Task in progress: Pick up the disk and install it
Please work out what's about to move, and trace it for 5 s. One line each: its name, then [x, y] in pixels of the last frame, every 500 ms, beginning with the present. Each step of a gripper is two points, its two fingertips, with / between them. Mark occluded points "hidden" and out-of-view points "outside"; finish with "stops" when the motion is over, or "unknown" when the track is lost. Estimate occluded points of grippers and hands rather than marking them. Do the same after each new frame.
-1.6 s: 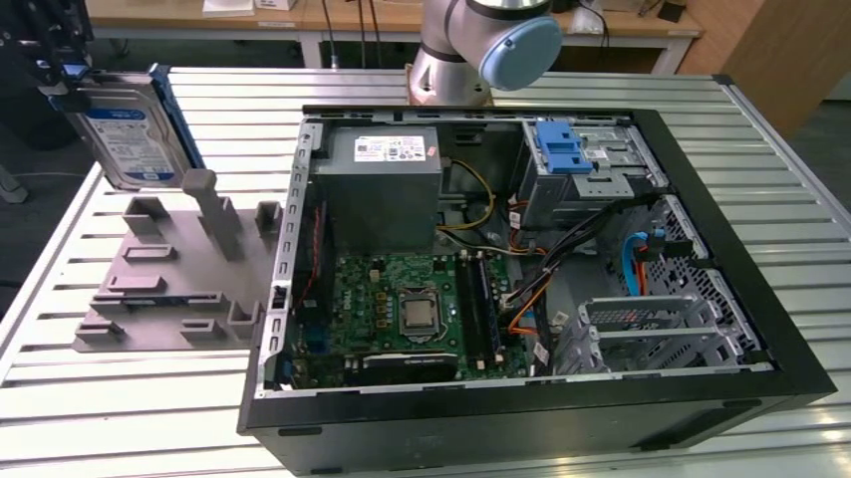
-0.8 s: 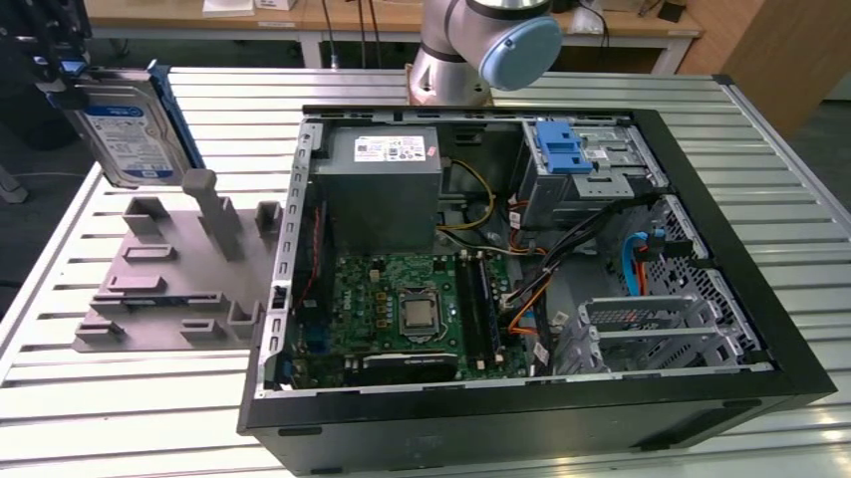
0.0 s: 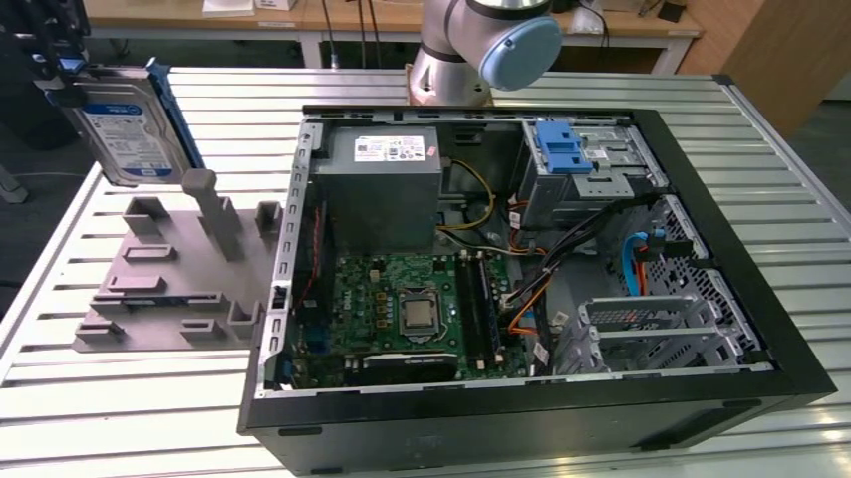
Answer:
gripper: [93, 92]/[81, 108] [92, 91]/[80, 106] [91, 89]/[79, 104] [90, 87]/[77, 102] [89, 86]/[76, 101] [88, 84]/[75, 99] [87, 82]/[74, 98] [86, 81]/[73, 96] stops

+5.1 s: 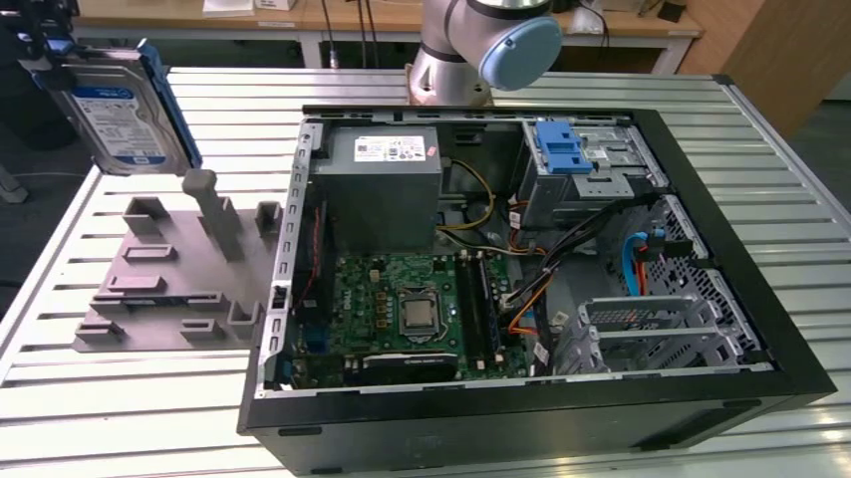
hard disk in blue caddy: [122, 110] [122, 109] [121, 108] [120, 107] [118, 104] [116, 101] [115, 98] [113, 95] [110, 92] [108, 89] [106, 85]
gripper: [83, 76]/[70, 91] [82, 74]/[69, 89] [81, 73]/[68, 88] [80, 71]/[67, 86] [79, 69]/[65, 84] [77, 66]/[63, 81] [74, 62]/[60, 77] [71, 57]/[57, 72] [68, 52]/[54, 67] [66, 48]/[51, 63] [64, 45]/[49, 60]

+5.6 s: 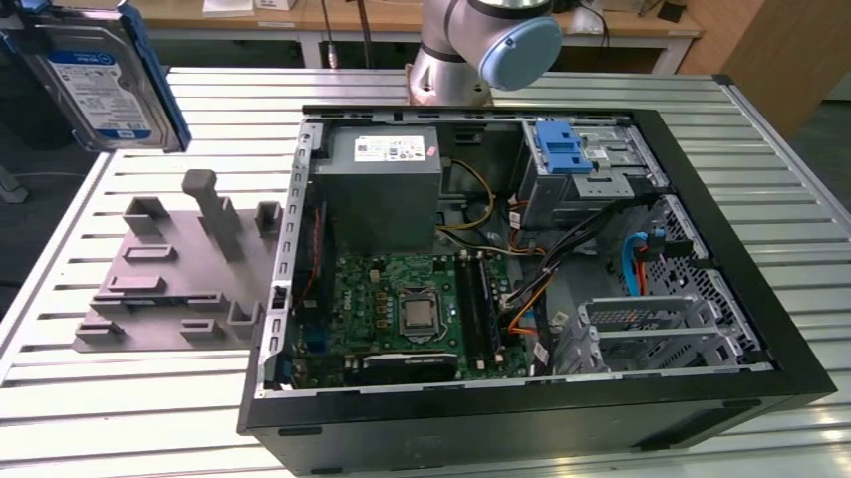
hard disk in blue caddy: [104, 81] [102, 78] [100, 75] [98, 71] [96, 68] [95, 66] [93, 62] [91, 58] [88, 53] [86, 48] [84, 43]
gripper: [62, 41]/[47, 56] [60, 37]/[44, 52] [57, 34]/[42, 48] [56, 31]/[40, 45] [53, 27]/[37, 41] [51, 24]/[35, 38] [49, 20]/[32, 34] [46, 16]/[30, 30] [44, 11]/[26, 25] [40, 5]/[23, 19] outside/[19, 13]

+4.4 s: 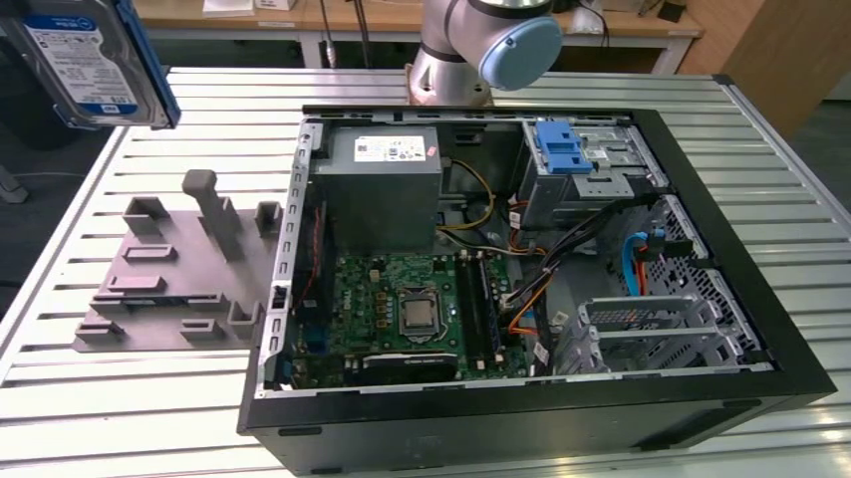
hard disk in blue caddy: [86, 49] [84, 44] [82, 40] [79, 35] [77, 29] [74, 24] [72, 18] [69, 14] stops
gripper: [41, 6]/[23, 20] [37, 1]/[20, 14] outside/[16, 8] outside/[12, 2] outside outside outside outside stops

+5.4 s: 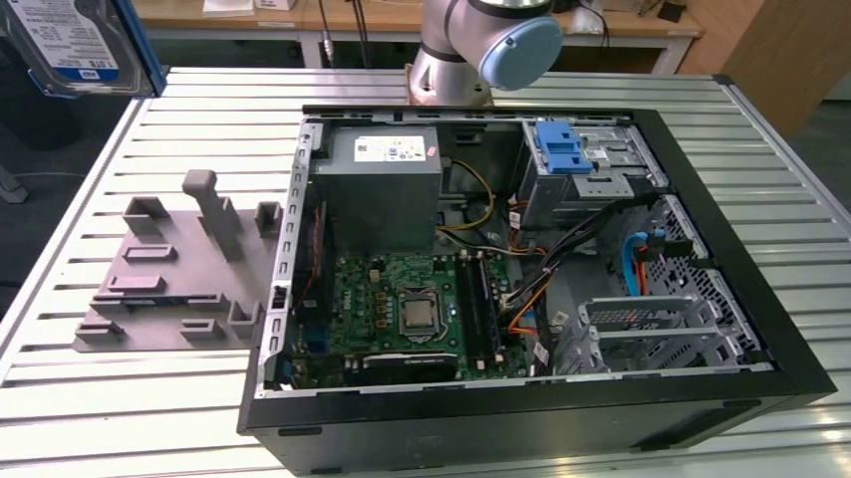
hard disk in blue caddy: [68, 11] [70, 16] [72, 21] [74, 26] [76, 31] [80, 35] [86, 39] [92, 43] [97, 46] [109, 48] [124, 49]
gripper: outside outside outside outside outside outside outside outside outside/[14, 1] outside/[30, 3] outside/[52, 4]

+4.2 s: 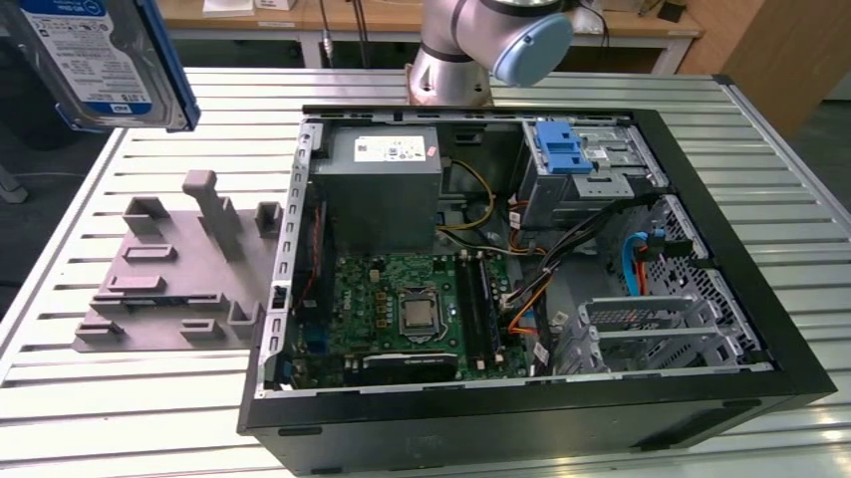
hard disk in blue caddy: [100, 48] [115, 49] [130, 49] [145, 50] [159, 50] [170, 50] [181, 50] [192, 51] [203, 51] [213, 52] [223, 52]
gripper: outside/[20, 2] outside/[40, 3] outside/[60, 4] outside/[75, 4] outside/[87, 5] outside/[99, 6] outside/[111, 6] outside/[123, 7] outside/[135, 7] outside/[146, 8] outside/[158, 8]

